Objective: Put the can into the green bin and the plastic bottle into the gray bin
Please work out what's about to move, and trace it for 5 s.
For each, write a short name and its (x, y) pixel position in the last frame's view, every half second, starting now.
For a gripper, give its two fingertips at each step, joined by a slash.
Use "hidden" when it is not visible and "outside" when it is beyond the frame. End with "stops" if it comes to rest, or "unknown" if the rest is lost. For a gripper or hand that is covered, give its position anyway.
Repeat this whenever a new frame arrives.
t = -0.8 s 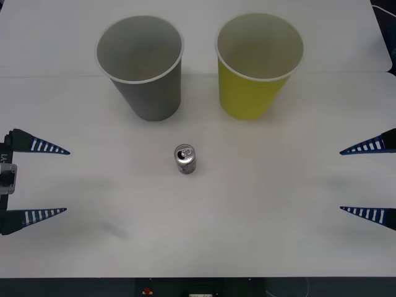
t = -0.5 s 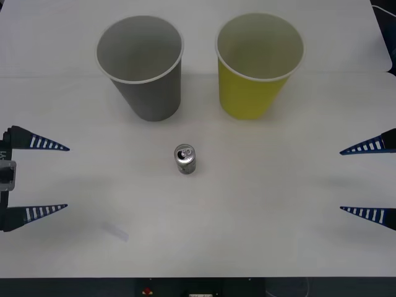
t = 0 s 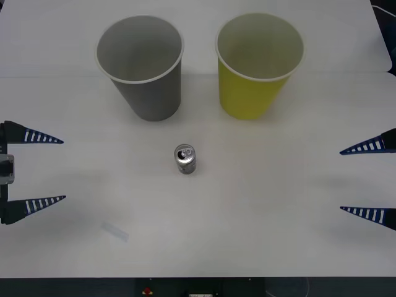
small aluminum drink can: (185, 159) (185, 159) (185, 159) (185, 159) (185, 159) (185, 159) (185, 159) (185, 159) (186, 159) (181, 163) (169, 169)
left gripper: (64, 142)/(66, 196) (85, 151)/(91, 199) (103, 155)/(115, 196) (123, 155)/(139, 189) (144, 152)/(163, 184) (165, 147)/(186, 178) (183, 143)/(205, 173) (186, 145)/(204, 168) (188, 149)/(200, 165) (184, 155)/(194, 168) (174, 159)/(183, 172)

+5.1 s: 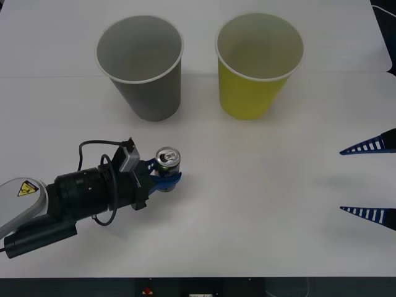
small aluminum drink can: (167, 170) (178, 149) (190, 114) (202, 70) (232, 40) (260, 19) (262, 25) (263, 33) (247, 85) stops
left gripper: (173, 159)/(181, 173) (185, 139)/(194, 152) (198, 106)/(207, 117) (210, 63)/(220, 74) (239, 32)/(249, 43) (266, 11)/(275, 23) (266, 19)/(276, 30) (266, 25)/(277, 38) (259, 12)/(286, 48) (227, 41)/(252, 82) (186, 79)/(203, 128)

